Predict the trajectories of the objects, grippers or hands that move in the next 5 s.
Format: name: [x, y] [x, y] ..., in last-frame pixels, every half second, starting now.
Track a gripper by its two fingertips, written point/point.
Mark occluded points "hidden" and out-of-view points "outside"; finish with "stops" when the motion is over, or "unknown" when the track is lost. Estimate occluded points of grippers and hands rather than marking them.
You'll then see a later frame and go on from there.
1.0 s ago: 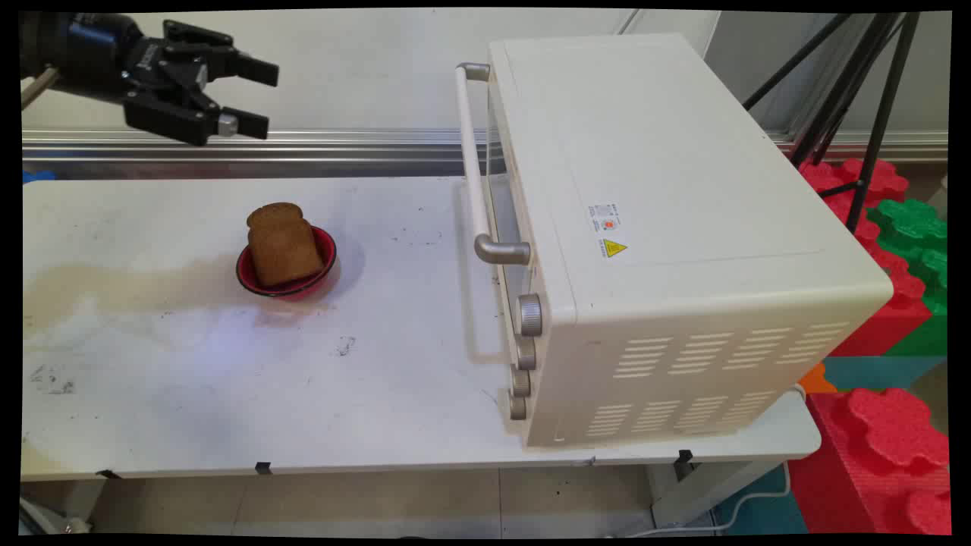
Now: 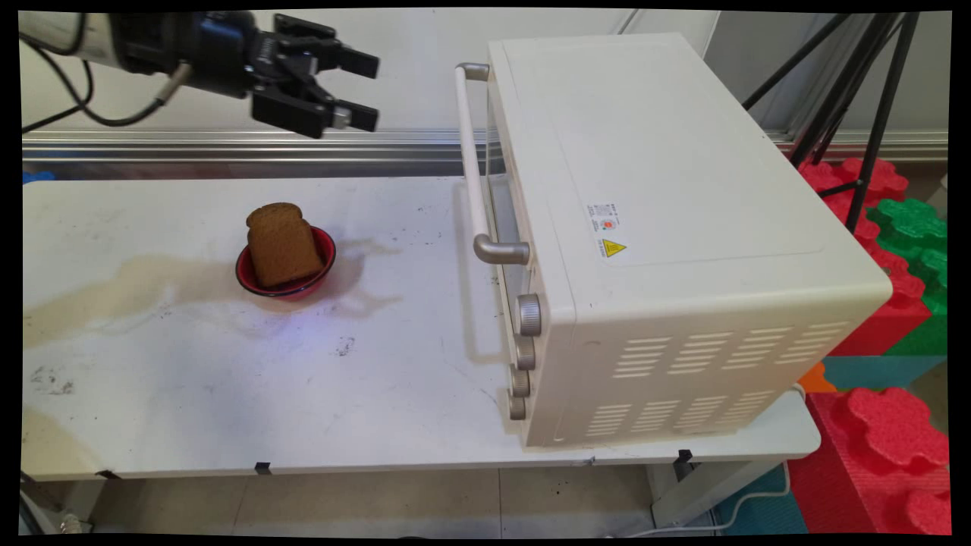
glass oven door with handle: [499, 214] [499, 214] [499, 214] [499, 214] [499, 214] [499, 214] [493, 214] [482, 215] [468, 218] [454, 224] [440, 233]
black robot gripper: [378, 68]/[376, 120] [416, 87]/[417, 131] [454, 106]/[457, 143] [482, 123]/[487, 150] [491, 137]/[498, 149] [496, 149]/[504, 156] [490, 157]/[494, 164] [472, 166]/[474, 173] [447, 176]/[448, 184] [420, 192]/[420, 200] [393, 211]/[391, 218]

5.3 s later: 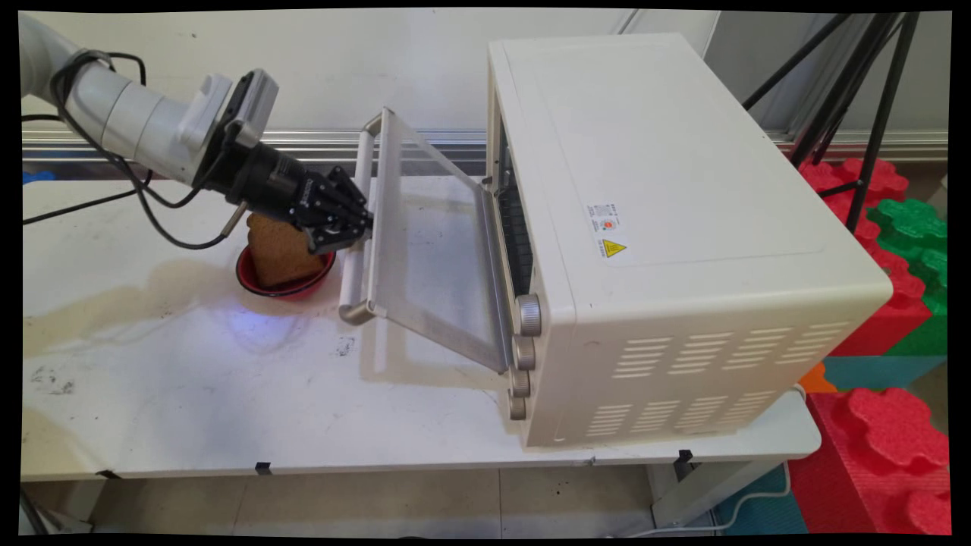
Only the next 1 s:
glass oven door with handle: [431, 238] [421, 250] [416, 262]
black robot gripper: [375, 223]/[372, 231] [357, 246]/[354, 253] [343, 268]/[340, 276]

